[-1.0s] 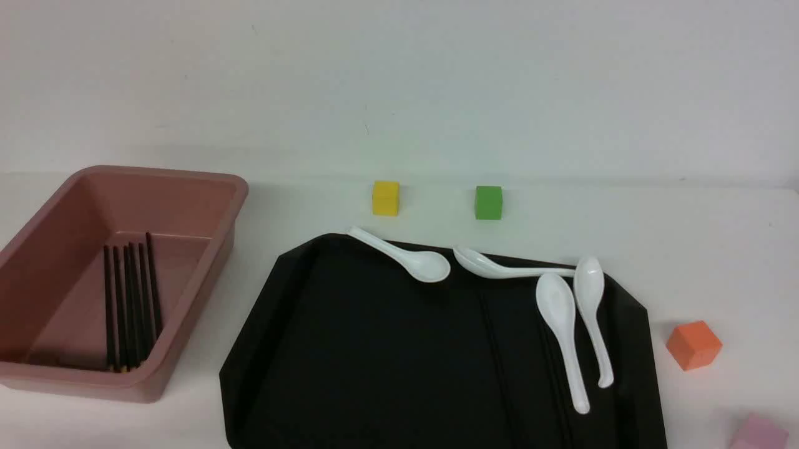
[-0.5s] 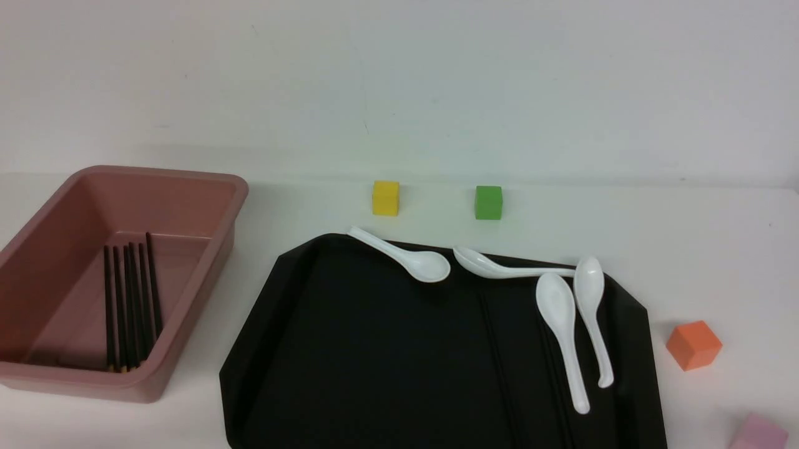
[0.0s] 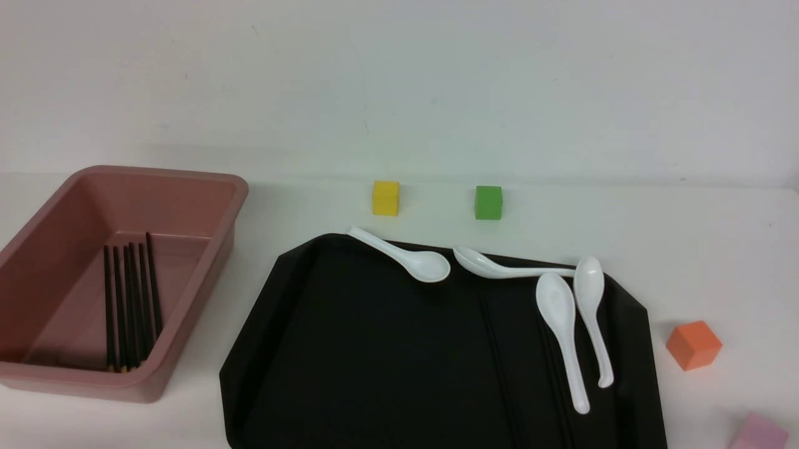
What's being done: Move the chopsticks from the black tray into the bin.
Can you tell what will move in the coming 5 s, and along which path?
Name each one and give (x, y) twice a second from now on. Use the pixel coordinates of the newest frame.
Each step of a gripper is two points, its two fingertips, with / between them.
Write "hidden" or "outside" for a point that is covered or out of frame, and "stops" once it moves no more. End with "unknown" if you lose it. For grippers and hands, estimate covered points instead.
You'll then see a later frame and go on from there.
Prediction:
pair of black chopsticks: (499, 370) (499, 370) (499, 370) (499, 370) (499, 370) (499, 370) (499, 370) (503, 369) (423, 320) (206, 219) (112, 250)
robot's right gripper: outside outside outside outside outside (509, 427)/(515, 427) (503, 424)/(534, 418) (518, 424)/(529, 421) (511, 406)/(524, 404) (149, 215)/(163, 215) (96, 264)/(131, 258)

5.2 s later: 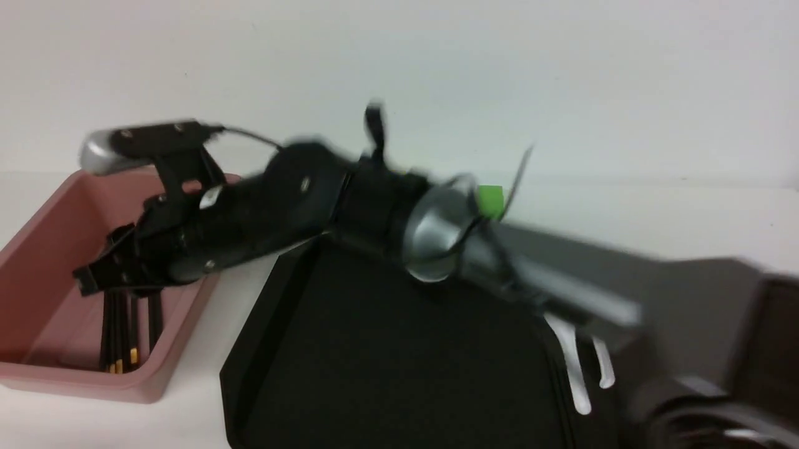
robot's right gripper: (94, 274)/(118, 267) (371, 100)/(372, 99) (751, 79)/(753, 78) (693, 190)/(695, 188) (695, 190)/(697, 187) (679, 231)/(682, 227) outside outside outside stops

